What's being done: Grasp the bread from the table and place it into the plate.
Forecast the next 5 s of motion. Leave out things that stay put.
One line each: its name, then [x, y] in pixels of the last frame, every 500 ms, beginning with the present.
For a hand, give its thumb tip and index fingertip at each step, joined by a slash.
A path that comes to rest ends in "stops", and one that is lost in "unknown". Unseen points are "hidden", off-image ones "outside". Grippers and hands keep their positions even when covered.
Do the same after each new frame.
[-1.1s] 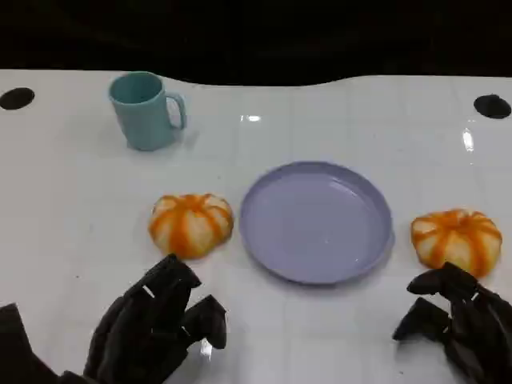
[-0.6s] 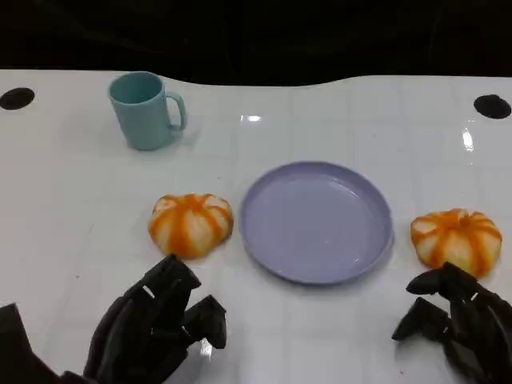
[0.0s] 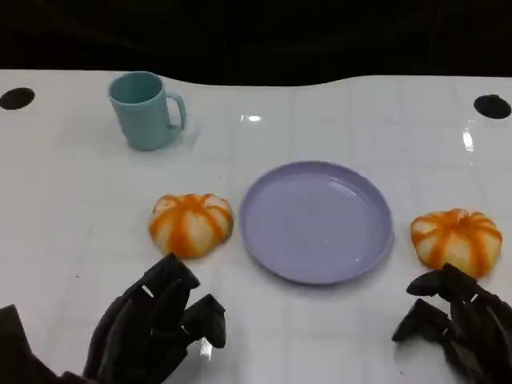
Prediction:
orange striped bread roll: [191, 226] [191, 226] [191, 226] [191, 226] [192, 225] [194, 224] [196, 224] [198, 222] [199, 198] [202, 146] [284, 132]
left black robot hand: [218, 345]/[198, 283] [238, 300]/[233, 245] [203, 281]/[225, 189] [186, 267]/[221, 168] [188, 255]/[216, 173] [194, 246]/[212, 184] [196, 247]/[218, 196] [197, 244]/[220, 194] [196, 220]/[215, 173] [198, 171]/[213, 125] [270, 162]/[297, 111]
right black robot hand: [394, 338]/[408, 290] [391, 336]/[406, 287] [387, 335]/[402, 286] [384, 335]/[398, 286] [384, 337]/[398, 288] [386, 338]/[398, 290] [387, 340]/[400, 291] [390, 341]/[404, 292] [392, 341]/[405, 292] [389, 339]/[402, 290] [388, 341]/[401, 292]

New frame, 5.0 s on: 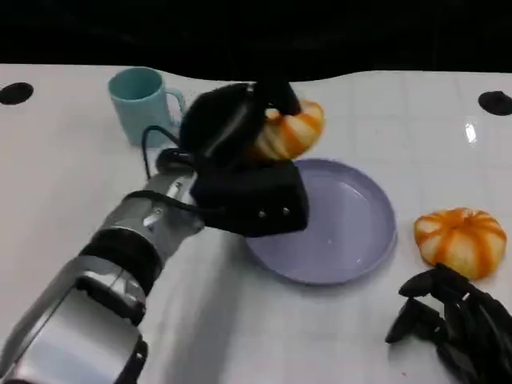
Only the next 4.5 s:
orange striped bread roll: [284, 132] [297, 162] [309, 192] [317, 219] [307, 233] stops
left black robot hand: [270, 162]/[297, 111] [283, 187]/[315, 140] [296, 212]/[333, 169] [305, 230]/[344, 188] [297, 216]/[330, 163] [296, 183]/[327, 136] [296, 169]/[311, 115] [240, 239]/[221, 183] [212, 319]/[183, 259] [212, 351]/[186, 290]

